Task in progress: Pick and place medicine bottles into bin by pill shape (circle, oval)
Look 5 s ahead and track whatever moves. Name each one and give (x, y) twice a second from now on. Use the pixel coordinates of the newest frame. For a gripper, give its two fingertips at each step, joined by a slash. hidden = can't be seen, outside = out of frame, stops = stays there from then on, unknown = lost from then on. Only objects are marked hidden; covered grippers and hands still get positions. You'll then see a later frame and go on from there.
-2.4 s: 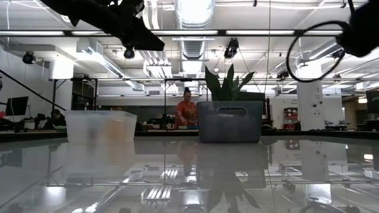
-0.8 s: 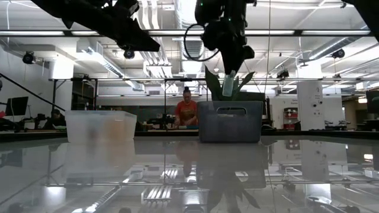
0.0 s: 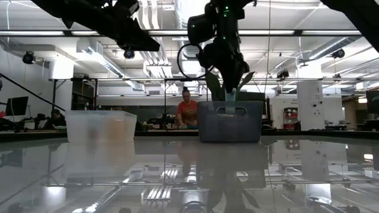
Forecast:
pale blue bottle: (230, 101) (229, 107) (229, 112) (227, 112) hidden hidden hidden hidden hidden hidden hidden
robot's left gripper: (157, 49)/(158, 47) (157, 49)/(158, 46) (157, 49)/(158, 46) (158, 47)/(158, 45) (158, 47)/(159, 44) (158, 47)/(159, 44) (158, 47)/(159, 44) (158, 47)/(159, 44) (158, 47)/(159, 44) (159, 45)/(160, 39) outside
robot's right gripper: (231, 92)/(234, 94) (231, 104)/(234, 105) (229, 105)/(232, 106) (228, 106)/(230, 107) (235, 116)/(237, 117) (234, 117)/(237, 118) (233, 117)/(236, 118) (232, 116)/(235, 117) (231, 105)/(234, 106) (230, 77)/(234, 79) (214, 39)/(215, 43)

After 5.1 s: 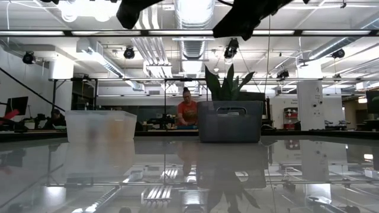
robot's left gripper: outside (178, 32)/(179, 7) (70, 44)/(84, 10) outside outside outside outside outside outside (11, 91)/(18, 89) (112, 67)/(115, 64)
robot's right gripper: (213, 32)/(214, 36) (234, 32)/(233, 35) (239, 36)/(238, 39) (239, 37)/(237, 40) (239, 38)/(237, 40) (239, 38)/(238, 41) (239, 39)/(238, 42) (240, 40)/(238, 43) stops

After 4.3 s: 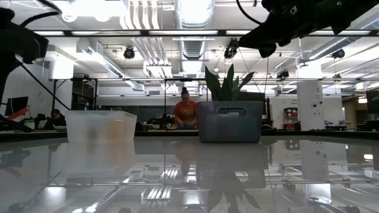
clear bottle with red pills: hidden hidden (115, 86) (114, 101) (113, 114) (112, 127) stops
robot's left gripper: outside (84, 64)/(88, 61) (113, 80)/(116, 79) (115, 92)/(118, 91) (113, 105)/(116, 104) (111, 116)/(114, 116) (111, 116)/(116, 116) (125, 88)/(131, 85) (173, 23)/(174, 14) (173, 12)/(173, 5) (177, 14)/(177, 6)
robot's right gripper: (240, 41)/(238, 43) (241, 42)/(239, 45) (240, 42)/(239, 45) (240, 43)/(239, 45) (240, 43)/(239, 45) (240, 43)/(239, 45) (240, 43)/(239, 45) (240, 42)/(239, 45) (240, 40)/(239, 44) outside outside

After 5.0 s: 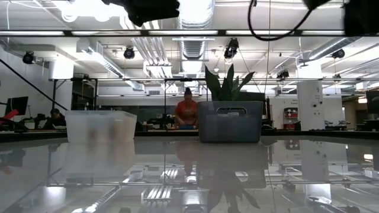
robot's left gripper: (177, 14)/(177, 6) (186, 16)/(187, 8) outside outside outside outside outside outside outside outside outside

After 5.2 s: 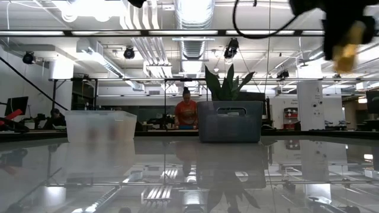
amber pill bottle: (348, 49) (264, 36) (235, 57) (225, 90) (221, 111) (220, 123) (220, 125) (220, 126) hidden hidden hidden
robot's left gripper: outside (165, 3)/outside (155, 2)/outside outside outside outside outside outside outside (157, 15)/(157, 6) (136, 12)/outside
robot's right gripper: (335, 50)/(336, 57) (254, 36)/(257, 42) (226, 58)/(229, 61) (217, 93)/(219, 94) (211, 113)/(213, 114) (210, 126)/(213, 126) (209, 126)/(212, 127) (203, 107)/(209, 109) (212, 60)/(216, 66) (213, 29)/(213, 39) (224, 20)/(221, 27)

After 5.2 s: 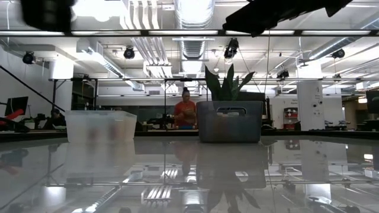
pink pill bottle: hidden hidden hidden hidden hidden hidden hidden (88, 90) (108, 116) (136, 120) (130, 126)
robot's left gripper: outside outside outside outside outside outside outside (90, 97)/(97, 93) (112, 121)/(118, 119) (138, 125)/(144, 123) (134, 131)/(139, 130)
robot's right gripper: (227, 20)/(223, 27) (236, 12)/(231, 18) (235, 12)/(231, 18) (235, 13)/(231, 19) (235, 13)/(231, 19) (236, 14)/(231, 20) (236, 14)/(231, 20) (236, 15)/(231, 21) stops

